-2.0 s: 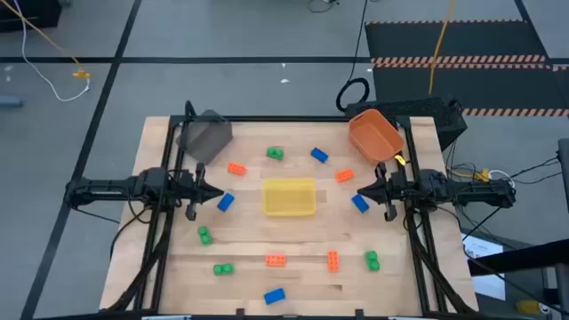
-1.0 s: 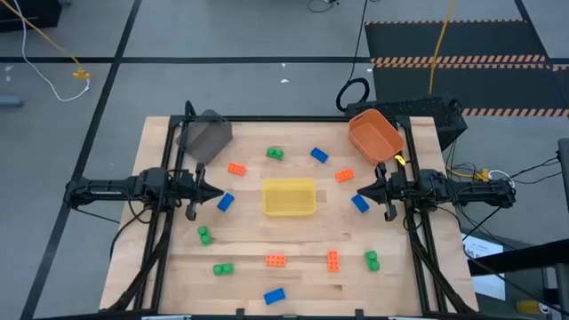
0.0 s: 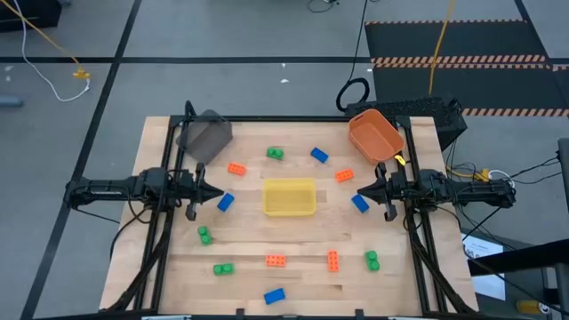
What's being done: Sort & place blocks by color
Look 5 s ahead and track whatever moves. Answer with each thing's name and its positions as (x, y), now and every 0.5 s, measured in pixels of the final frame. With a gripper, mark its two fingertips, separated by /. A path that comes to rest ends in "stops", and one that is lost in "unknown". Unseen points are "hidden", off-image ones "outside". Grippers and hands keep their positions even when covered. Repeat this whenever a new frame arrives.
robot's left gripper: (224, 193)/(224, 194) (224, 193)/(224, 194) (224, 190)/(224, 191) (223, 187)/(223, 188) (225, 178)/(226, 183) (227, 166)/(232, 183) (234, 164)/(236, 178) (240, 163)/(240, 179) (229, 160)/(229, 175) (236, 158)/(235, 174) (239, 160)/(239, 176)
robot's right gripper: (357, 193)/(357, 193) (357, 193)/(357, 193) (357, 193)/(357, 193) (358, 191)/(358, 191) (358, 191)/(358, 191) (364, 186)/(364, 186) (366, 181)/(366, 181) (377, 150)/(377, 150) (370, 155)/(370, 155) (358, 171)/(358, 171) (358, 171)/(358, 171)

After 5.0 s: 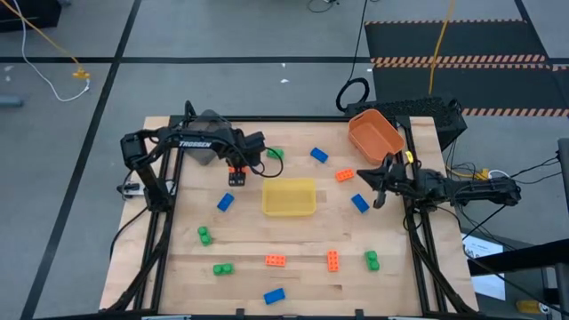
orange block: (236, 169) hidden hidden (206, 126) (206, 127) (207, 131) (205, 135) (213, 140) stops
robot's left gripper: (239, 160)/(239, 176) (237, 169)/(237, 176) (222, 129)/(224, 136) (208, 120)/(212, 126) (209, 120)/(213, 126) (209, 124)/(213, 130) (206, 129)/(211, 134) (198, 129)/(210, 142) (219, 144)/(229, 157) (225, 176)/(236, 189) (217, 196)/(231, 208)

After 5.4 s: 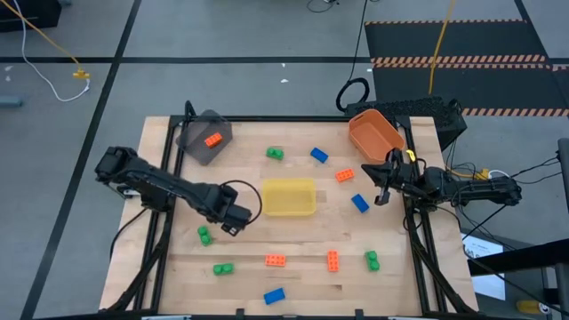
blue block: hidden hidden hidden hidden hidden hidden (276, 184) hidden (276, 196) stops
robot's left gripper: (211, 210)/(225, 221) (214, 203)/(228, 213) (218, 201)/(232, 210) (220, 200)/(233, 208) (226, 202)/(232, 207) (235, 196)/(241, 201) (272, 183)/(277, 189) (273, 183)/(282, 196) (297, 165)/(303, 181) (309, 151)/(311, 162) (285, 155)/(286, 167)
robot's right gripper: (363, 165)/(363, 165) (364, 164)/(364, 164) (363, 165)/(363, 165) (363, 165)/(363, 165) (363, 165)/(363, 165) (363, 165)/(363, 165) (364, 165)/(364, 165) (363, 165)/(363, 165) (363, 167)/(363, 167) (359, 161)/(363, 153) (344, 149)/(349, 139)

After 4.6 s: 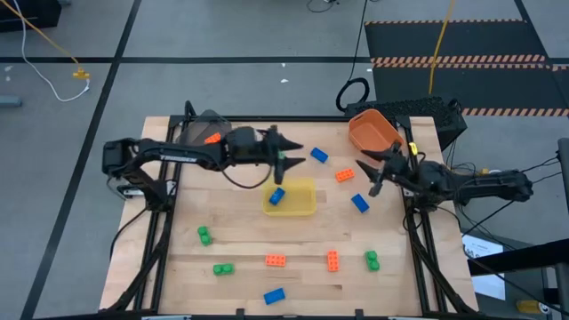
robot's left gripper: (303, 146)/(305, 158) (281, 158)/(282, 170) (269, 168)/(271, 179) (269, 167)/(271, 178) (270, 172)/(272, 184) stops
robot's right gripper: (357, 159)/(362, 150) (341, 147)/(347, 137) (342, 162)/(345, 153) (345, 172)/(346, 162) (358, 186)/(362, 178) (355, 193)/(360, 185) (331, 164)/(335, 157) (321, 159)/(325, 152) (321, 156)/(325, 148) (315, 157)/(319, 149) (318, 161)/(321, 154)

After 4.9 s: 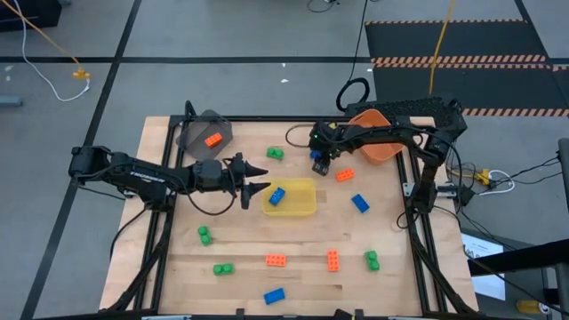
blue block: (318, 156) (311, 166) (305, 177) (299, 190) (297, 200) stops
green block: (275, 153) (275, 153) (275, 153) (275, 153) (275, 153) (275, 153) (275, 153) (276, 154) (276, 152) (284, 147) (291, 155)
robot's left gripper: (268, 173)/(271, 184) (268, 174)/(270, 185) (267, 171)/(270, 182) (267, 171)/(270, 182) (262, 151)/(268, 161) (267, 140)/(270, 151) (269, 144)/(270, 154) (270, 148)/(270, 159) (270, 150)/(270, 157) (277, 140)/(277, 146) (294, 168)/(294, 174)
robot's right gripper: (317, 161)/(321, 153) (319, 158)/(321, 153) (304, 178)/(304, 171) (300, 191)/(301, 179) (296, 191)/(298, 176) (307, 192)/(307, 176) (323, 192)/(324, 176) (326, 192)/(327, 176) (324, 191)/(326, 175) (319, 182)/(319, 165) (308, 185)/(306, 167)

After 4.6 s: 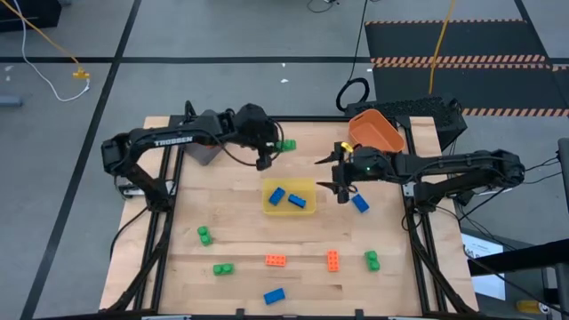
green block: (286, 146) (292, 158) (297, 170) (301, 178) (297, 169) (296, 168) (298, 174) (299, 173) (300, 172) (316, 149) hidden
robot's left gripper: (280, 144)/(281, 150) (294, 171)/(295, 177) (298, 178)/(298, 184) (293, 174)/(294, 180) (289, 163)/(290, 171) (291, 169)/(291, 177) (290, 165)/(291, 173) (293, 167)/(294, 175) (291, 165)/(292, 174) (278, 150)/(285, 169) (293, 168)/(299, 184)
robot's right gripper: (316, 182)/(315, 164) (307, 186)/(305, 168) (302, 186)/(301, 169) (298, 189)/(297, 171) (298, 188)/(297, 170) (296, 175)/(298, 157) (297, 183)/(298, 164) (298, 181)/(298, 165) (299, 177)/(299, 170) (315, 150)/(317, 144) (350, 124)/(354, 119)

